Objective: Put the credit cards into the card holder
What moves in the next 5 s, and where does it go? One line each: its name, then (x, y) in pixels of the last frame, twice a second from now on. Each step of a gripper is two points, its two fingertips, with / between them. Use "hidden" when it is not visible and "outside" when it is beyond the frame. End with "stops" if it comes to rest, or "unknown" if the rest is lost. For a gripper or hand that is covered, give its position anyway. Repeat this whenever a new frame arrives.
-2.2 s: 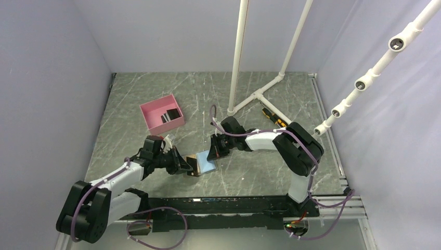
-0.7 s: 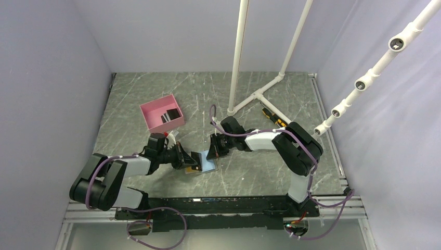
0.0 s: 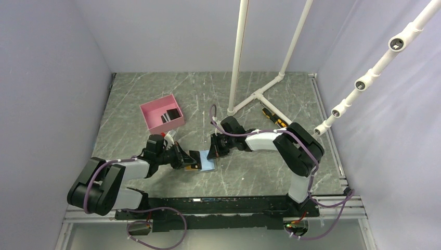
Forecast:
black credit card: (195, 160) (194, 163) (197, 161) (198, 159) (197, 158) (200, 159) (202, 160) stops
robot's left gripper: (196, 161)/(196, 161) (194, 165)/(194, 165) (198, 163)/(198, 163) (198, 162)/(198, 162) (197, 160)/(197, 160) (200, 161)/(200, 161) (200, 162)/(200, 162) (202, 163)/(207, 161) (195, 164)/(203, 161) (200, 165)/(210, 164) (198, 162)/(210, 162)

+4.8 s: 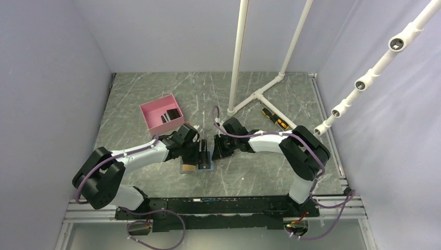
robot's left gripper: (196, 163)/(208, 163) (200, 162)/(212, 162) (202, 164)/(214, 165) (198, 157)/(211, 158) (198, 161)/(212, 162) (205, 158)/(217, 158) (204, 167)/(205, 167) stops

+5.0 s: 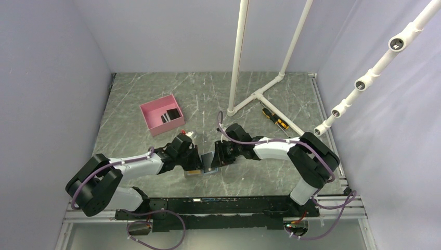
black credit card: (209, 162) (204, 164) (188, 168) stops
robot's left gripper: (204, 167)/(204, 167) (195, 164)/(203, 163) (176, 149)/(187, 148) (173, 144)/(190, 143) (155, 113)/(172, 107) (162, 117)/(171, 112) (166, 113)/(172, 110) (168, 113)/(172, 111) (167, 115)/(173, 112) (166, 116)/(173, 112) (164, 117)/(175, 111)
robot's right gripper: (211, 166)/(214, 166) (203, 164)/(206, 163) (189, 165)/(194, 164) (204, 155)/(211, 153) (228, 134)/(240, 131) (242, 125)/(252, 123) stops

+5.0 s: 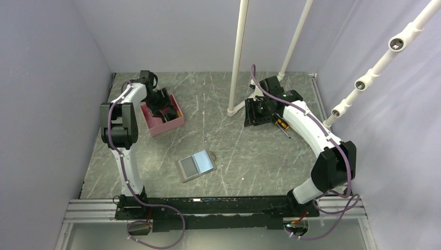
second black credit card: (172, 114) (173, 114) (175, 113) (177, 113) (177, 113) (177, 113) (178, 113) (178, 113) (178, 113) (181, 112) (183, 111)
pink box: (162, 115) (162, 115) (164, 114) (166, 114) (166, 114) (166, 114) (167, 114) (167, 114) (167, 114) (169, 112) (171, 111)
robot's left gripper: (164, 117)/(175, 111) (168, 116)/(173, 113) (171, 114)/(173, 113) (172, 113)/(175, 112) (173, 112)/(177, 110) (172, 110)/(180, 106) (170, 109)/(181, 105) (171, 111)/(178, 108) (172, 111)/(177, 109) (176, 108)/(179, 107) (181, 107)/(183, 105)

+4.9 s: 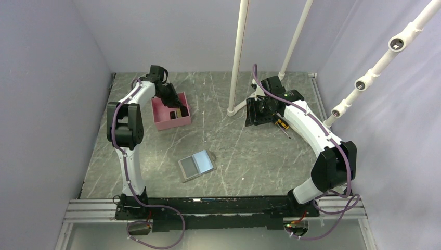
second black credit card: (183, 111) (183, 110) (179, 102) (180, 110) (189, 121) (190, 122) (190, 125) (193, 130) (199, 145) (203, 158) (204, 164)
robot's left gripper: (181, 107)/(183, 105) (182, 105)/(182, 105) (176, 98)/(176, 98) (178, 109)/(178, 109) (184, 121)/(184, 121) (183, 118)/(183, 118) (183, 120)/(183, 120) (183, 119)/(183, 119) (171, 148)/(180, 136) (171, 173)/(182, 163) (176, 168)/(185, 161)
robot's right gripper: (246, 125)/(255, 124) (246, 125)/(254, 124) (245, 128)/(253, 127) (232, 131)/(240, 131) (202, 145)/(209, 147) (198, 131)/(198, 132) (199, 131)/(201, 132) (196, 132)/(196, 132) (204, 147)/(205, 147) (210, 164)/(210, 164) (211, 169)/(211, 169)

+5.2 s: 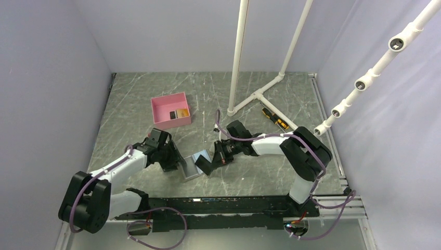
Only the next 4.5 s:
black credit card: (189, 167) (190, 166) (190, 166) (190, 166) (190, 166) (190, 166) (189, 166) (189, 166) (189, 166) (198, 170)
robot's left gripper: (177, 168)/(185, 162) (178, 166)/(183, 162) (177, 166)/(183, 162) (178, 166)/(183, 162) (178, 166)/(183, 162) (178, 166)/(183, 162) (178, 166)/(182, 163) (178, 166)/(182, 163) (178, 166)/(182, 163) (173, 171)/(178, 168)
robot's right gripper: (210, 168)/(210, 168) (209, 165)/(209, 165) (209, 166)/(210, 166) (207, 167)/(207, 167) (209, 166)/(209, 166) (208, 168)/(208, 168) (204, 166)/(204, 167) (201, 166)/(201, 166) (199, 167)/(201, 167) (206, 166)/(214, 163)

